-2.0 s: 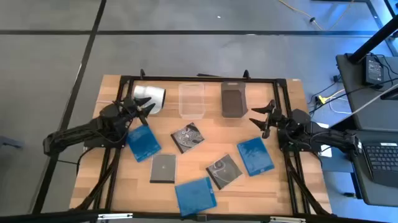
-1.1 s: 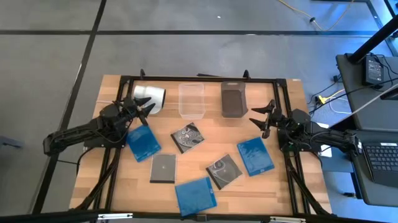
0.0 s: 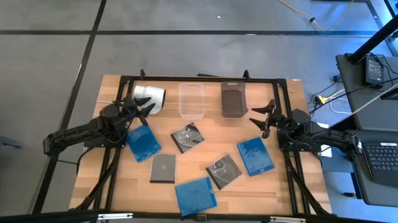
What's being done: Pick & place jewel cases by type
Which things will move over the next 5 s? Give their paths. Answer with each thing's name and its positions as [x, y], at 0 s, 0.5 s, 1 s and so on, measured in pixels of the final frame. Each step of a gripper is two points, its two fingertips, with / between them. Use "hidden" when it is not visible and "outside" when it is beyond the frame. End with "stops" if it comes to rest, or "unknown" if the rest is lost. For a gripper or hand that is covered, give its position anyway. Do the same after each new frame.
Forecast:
robot's left gripper: [152, 99]/[155, 104] [152, 99]/[155, 104] [152, 99]/[155, 103] [152, 99]/[155, 104] [152, 99]/[155, 103] [152, 99]/[155, 104] [151, 97]/[155, 102] [149, 94]/[152, 101] [173, 99]/[176, 108] [183, 133]/[184, 141] [168, 155]/[169, 163]
robot's right gripper: [249, 119]/[251, 109] [249, 119]/[251, 109] [249, 119]/[251, 109] [249, 119]/[251, 109] [249, 118]/[251, 109] [250, 116]/[253, 107] [250, 114]/[253, 105] [252, 110]/[257, 100] [255, 103]/[261, 95] stops

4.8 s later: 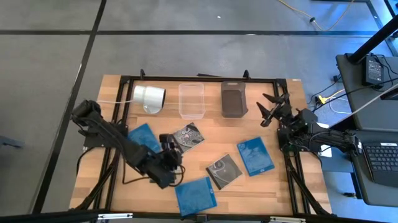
blue plastic disc case: [144, 142] [144, 142] [144, 142] [144, 142] [144, 142] [144, 142] [145, 141] [147, 141] [151, 142] [155, 143] [164, 141]
robot's left gripper: [181, 149]/[182, 157] [146, 157]/[148, 164] [143, 163]/[146, 169] [140, 162]/[143, 168] [143, 162]/[146, 168] [140, 157]/[142, 163] [139, 155]/[141, 161] [142, 156]/[142, 158] [142, 155]/[142, 156] [148, 158]/[148, 160] [158, 157]/[158, 159]

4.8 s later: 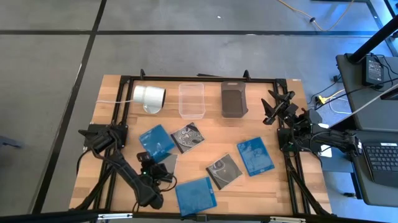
blue plastic disc case: [157, 143] [174, 137] [191, 130] [207, 132] [244, 155] [240, 175] [222, 187] [216, 183] [212, 189] stops
robot's left gripper: [153, 157]/[154, 159] [162, 154]/[162, 156] [179, 143]/[179, 145] [195, 146]/[195, 147] [228, 157]/[227, 159] [220, 168]/[219, 169] [208, 163]/[206, 164] [203, 163]/[201, 163] [201, 167]/[200, 167] [200, 170]/[199, 170] [200, 170]/[199, 170]
robot's right gripper: [261, 99]/[268, 90] [262, 99]/[268, 90] [260, 104]/[265, 94] [259, 109]/[263, 99] [259, 108]/[263, 98] [260, 110]/[262, 100] [251, 131]/[245, 123] [241, 142]/[234, 136] [232, 160]/[224, 155] [226, 174]/[217, 170] [225, 180]/[219, 178]

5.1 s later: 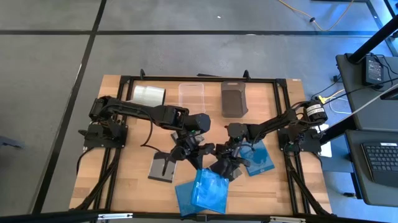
blue plastic disc case: [210, 191] [211, 189] [211, 188] [211, 187] [210, 184] [203, 162] [206, 137] [219, 117] [232, 97] stops
robot's left gripper: [200, 169]/[199, 169] [203, 166]/[202, 166] [207, 162]/[205, 162] [211, 160]/[208, 160] [210, 156]/[207, 157] [203, 136]/[200, 139] [197, 141]/[195, 144] [189, 143]/[187, 147] stops
robot's right gripper: [224, 179]/[220, 178] [224, 179]/[220, 178] [223, 179]/[222, 178] [223, 179]/[222, 178] [223, 178]/[221, 178] [213, 159]/[212, 158] [215, 125]/[215, 124] [228, 107]/[229, 106] [246, 100]/[247, 99] [245, 103]/[246, 103] [244, 104]/[247, 103]

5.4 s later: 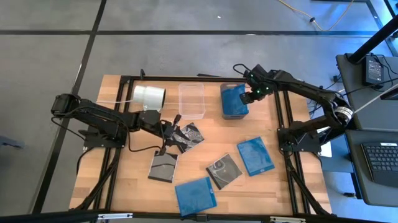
blue plastic disc case: [256, 156] [256, 156] [256, 156] [256, 156] [256, 156] [256, 156] [256, 156] [256, 156] [254, 156] [243, 155] [231, 149]
grey swirl-patterned CD jewel case: [225, 172] [225, 172] [225, 172] [225, 172] [225, 172] [225, 172] [225, 172] [225, 172] [224, 172] [221, 172] [214, 172]
robot's left gripper: [190, 141]/[189, 145] [189, 145]/[187, 149] [190, 141]/[189, 144] [190, 140]/[190, 143] [191, 135]/[190, 143] [191, 136]/[189, 146] [204, 137]/[203, 147] [218, 140]/[216, 150] [217, 141]/[215, 151] [216, 142]/[214, 151] [210, 140]/[208, 149]
robot's right gripper: [245, 101]/[250, 99] [246, 108]/[250, 104] [234, 124]/[235, 118] [228, 133]/[227, 127] [226, 139]/[224, 133] [226, 140]/[224, 131] [233, 138]/[234, 126] [252, 145]/[256, 135] [247, 153]/[248, 143] [233, 153]/[234, 143] [221, 147]/[220, 138]

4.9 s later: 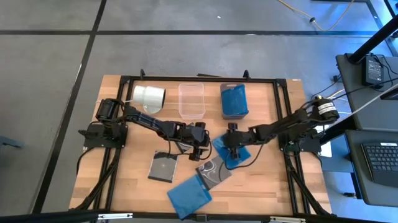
blue plastic disc case: [231, 149] [231, 149] [230, 148] [229, 148] [229, 148] [229, 148] [230, 148] [230, 148] [230, 148] [229, 147] [226, 141]
robot's left gripper: [210, 140]/[208, 149] [209, 136]/[208, 145] [212, 139]/[209, 147] [213, 138]/[210, 146] [214, 139]/[211, 147] [215, 140]/[212, 147] [216, 140]/[213, 147] [216, 139]/[213, 147] [216, 138]/[213, 146] [215, 136]/[212, 145] [207, 130]/[206, 139]
robot's right gripper: [222, 148]/[221, 138] [222, 144]/[223, 134] [238, 146]/[240, 138] [241, 141]/[245, 137] [240, 141]/[245, 138] [237, 141]/[242, 138] [232, 144]/[236, 142] [232, 144]/[234, 141] [232, 144]/[233, 143] [231, 143]/[231, 142] [227, 138]/[227, 136]

